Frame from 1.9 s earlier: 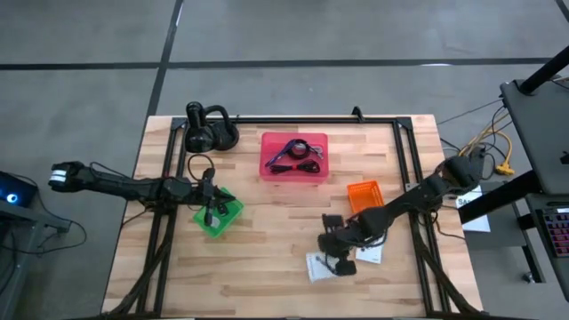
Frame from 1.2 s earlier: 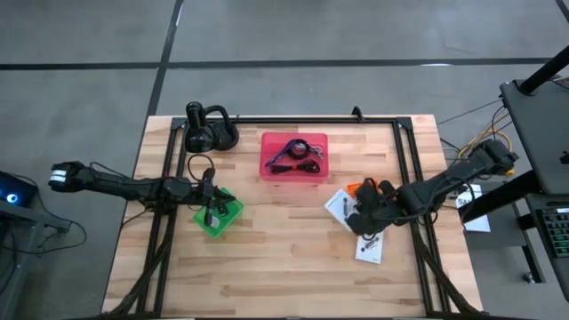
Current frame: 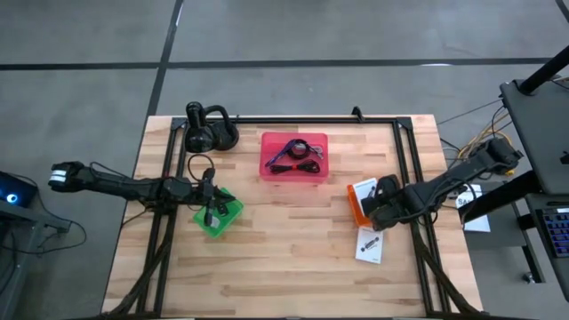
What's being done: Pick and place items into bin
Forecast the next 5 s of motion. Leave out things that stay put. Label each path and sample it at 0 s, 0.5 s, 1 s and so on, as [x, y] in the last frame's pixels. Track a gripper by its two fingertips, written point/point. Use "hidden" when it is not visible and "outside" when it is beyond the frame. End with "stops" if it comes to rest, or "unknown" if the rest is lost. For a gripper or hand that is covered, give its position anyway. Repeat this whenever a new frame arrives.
white printed packet: [367, 197] [367, 199] [367, 201] [364, 206] stops
robot's right gripper: [380, 198]/[381, 198] [379, 201]/[381, 200] [377, 203]/[384, 201] [370, 207]/[381, 202] [366, 201]/[379, 196] [365, 200]/[378, 194] [351, 220]/[358, 207] [366, 258]/[368, 243] [370, 266]/[376, 243] [370, 269]/[374, 245] [368, 264]/[371, 241]

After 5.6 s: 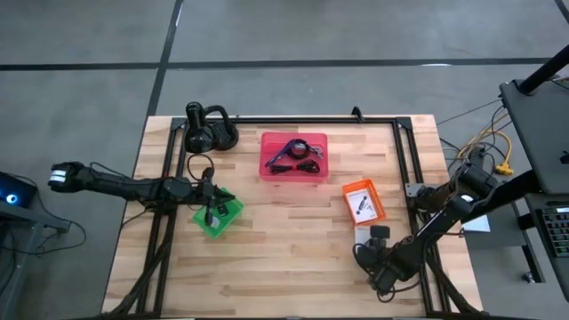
white printed packet: [368, 243] [368, 243] [366, 246] [365, 248] [365, 249] [365, 249] [365, 249] [361, 250] [360, 254] stops
robot's right gripper: [368, 259]/[368, 250] [368, 261]/[368, 259] [367, 266]/[367, 266] [367, 268]/[367, 268] [364, 265]/[364, 264] [364, 273]/[364, 259] [367, 270]/[365, 259] [360, 269]/[360, 266] [362, 275]/[362, 275] [361, 271]/[361, 271] [358, 264]/[359, 260]

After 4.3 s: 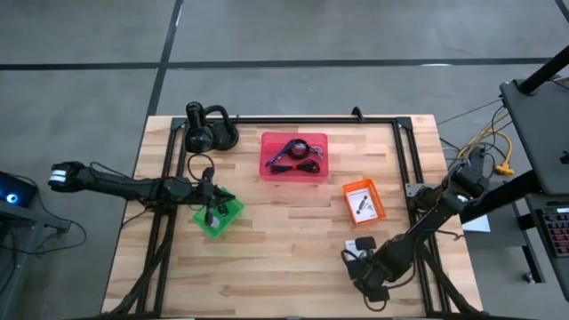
robot's right gripper: [362, 275]/[362, 275] [360, 264]/[360, 264] [356, 268]/[362, 257] [349, 263]/[368, 253] [351, 254]/[372, 248] [347, 253]/[367, 248] [349, 253]/[370, 247] stops

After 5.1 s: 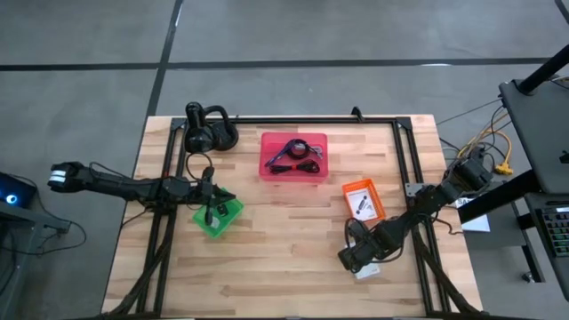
white printed packet: [364, 258] [364, 258] [362, 257] [359, 255] [357, 254] [355, 234] [363, 208] [366, 200] stops
robot's right gripper: [348, 257]/[366, 248] [352, 258]/[364, 251] [351, 255]/[363, 248] [350, 250]/[360, 245] [347, 254]/[356, 248] [346, 232]/[354, 227] [356, 204]/[364, 199] [359, 197]/[368, 192] [355, 197]/[364, 191] [351, 201]/[367, 191] [350, 201]/[365, 191]

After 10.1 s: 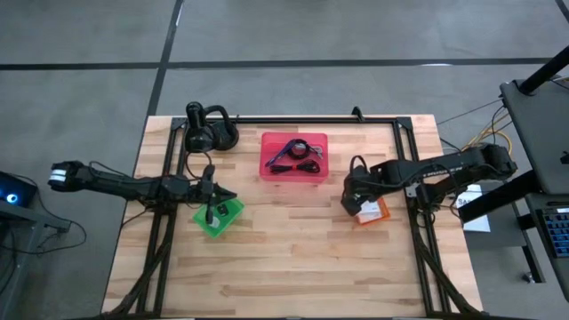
robot's left gripper: [236, 194]/[236, 194] [237, 196]/[237, 196] [238, 199]/[238, 199] [238, 202]/[238, 202] [242, 201]/[242, 201] [243, 202]/[243, 202] [244, 201]/[244, 201] [242, 200]/[242, 200] [218, 195]/[218, 195] stops
robot's right gripper: [348, 205]/[365, 193] [349, 201]/[364, 186] [349, 195]/[366, 179] [351, 198]/[367, 183] [348, 195]/[364, 178] [345, 182]/[361, 162] [344, 181]/[361, 162] [345, 185]/[360, 165] [354, 203]/[368, 181] [343, 229]/[350, 204] [336, 215]/[336, 188]

